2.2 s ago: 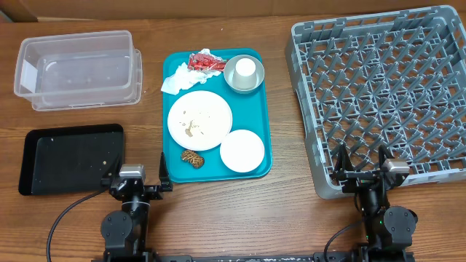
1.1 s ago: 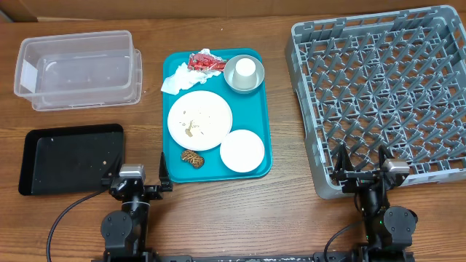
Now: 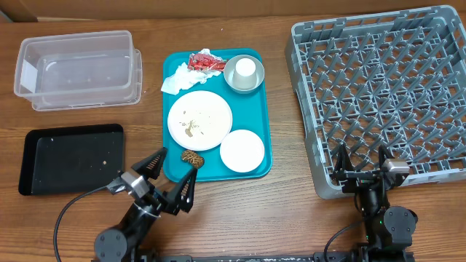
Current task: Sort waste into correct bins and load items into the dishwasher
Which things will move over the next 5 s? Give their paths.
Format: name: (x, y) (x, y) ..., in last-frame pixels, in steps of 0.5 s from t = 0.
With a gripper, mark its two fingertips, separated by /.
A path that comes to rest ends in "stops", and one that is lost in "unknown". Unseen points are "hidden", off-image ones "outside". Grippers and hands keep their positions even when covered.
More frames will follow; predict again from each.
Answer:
brown food scrap: (192, 159) (192, 159) (192, 159) hidden (192, 159) (192, 159) (192, 159) (190, 162) (173, 156) (100, 162) (83, 173)
robot's left gripper: (167, 149)/(194, 167) (171, 154)/(198, 161) (173, 167)/(201, 152) (164, 169)/(198, 152) (175, 169)/(204, 152) (182, 169)/(204, 157) (184, 167)/(202, 158) (185, 169)/(197, 163) (172, 161)/(180, 156) (102, 145)/(109, 134) (78, 164)/(90, 142)

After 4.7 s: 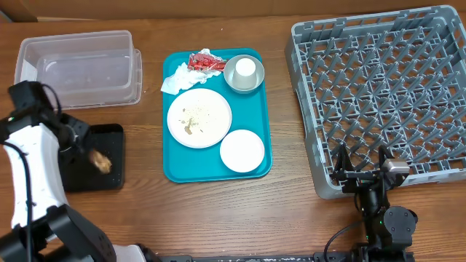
brown food scrap: (100, 162) (72, 181) stops
robot's left gripper: (80, 152)/(87, 139) (83, 160)/(97, 135) (131, 125)/(159, 103) (176, 131)/(209, 129) (184, 122)/(213, 138) (182, 129)/(206, 151) (188, 133)/(207, 155) (197, 135)/(207, 152) (199, 139)/(207, 155) (201, 146)/(205, 153) (204, 146)/(205, 146)

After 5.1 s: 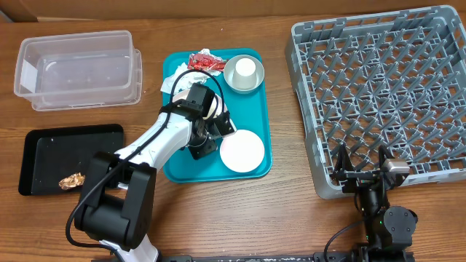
large white plate: (197, 116) (193, 108) (186, 99) (179, 81) (148, 77) (102, 99) (82, 119) (81, 133) (82, 134) (76, 132) (65, 132)
rice and crumbs: hidden hidden hidden hidden (140, 82) (104, 105) (84, 126) (80, 142) (81, 147) (75, 153) (74, 157)
robot's left gripper: (205, 146)/(205, 146) (206, 131)/(206, 131) (202, 118)/(202, 118) (204, 105)/(204, 105) (186, 93)/(186, 93) (130, 93)/(130, 93) (97, 105)/(97, 105) (100, 110)/(100, 110) (89, 112)/(89, 112) (83, 109)/(83, 109) (62, 113)/(62, 113)

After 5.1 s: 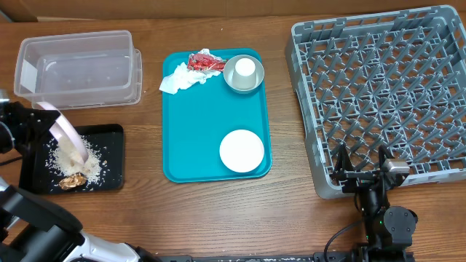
large white plate: (63, 132) (62, 132) (63, 127) (75, 122) (97, 103) (181, 97) (191, 114) (196, 130) stops
robot's left gripper: (59, 113)/(59, 113) (55, 110)/(55, 110) (55, 110)/(55, 110) (57, 109)/(57, 109) (91, 91)/(91, 91) (203, 98)/(203, 98) (226, 120)/(226, 120) (218, 130)/(226, 130) (215, 91)/(229, 92) (189, 57)/(210, 56) (180, 62)/(201, 58)

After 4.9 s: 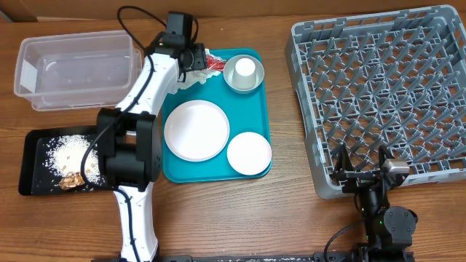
red wrapper: (207, 63) (207, 63) (197, 47) (149, 37) (95, 71) (84, 78) stops
robot's left gripper: (181, 62)/(201, 58) (194, 63)/(198, 62) (191, 38)/(191, 38) (117, 38)/(117, 38) (66, 69)/(98, 50) (150, 54)/(174, 46) (187, 72)/(207, 68) (185, 74)/(204, 70) (188, 75)/(207, 71) (187, 77)/(205, 74) (195, 76)/(195, 76)

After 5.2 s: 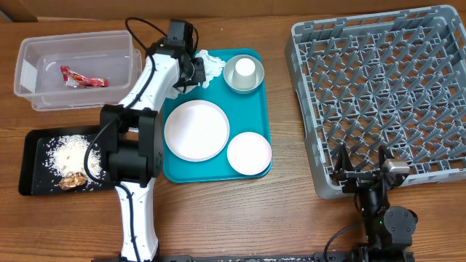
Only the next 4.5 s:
crumpled white napkin: (194, 73) (191, 47) (142, 32) (107, 39) (99, 74) (97, 74) (97, 74) (97, 74) hidden (97, 74)
robot's left gripper: (195, 78)/(195, 78) (189, 52)/(189, 52) (163, 31)/(163, 31) (87, 39)/(87, 39) (83, 65)/(104, 55) (116, 48)/(120, 45) (172, 87)/(196, 75) (171, 99)/(210, 93) (77, 122)/(107, 94) (68, 128)/(95, 97)
robot's right gripper: (343, 145)/(379, 147) (343, 145)/(379, 147) (343, 145)/(379, 147) (343, 145)/(379, 147) (343, 145)/(379, 147) (343, 145)/(379, 147) (343, 145)/(379, 147) (343, 145)/(379, 147) (343, 145)/(379, 147) (315, 165)/(331, 149)

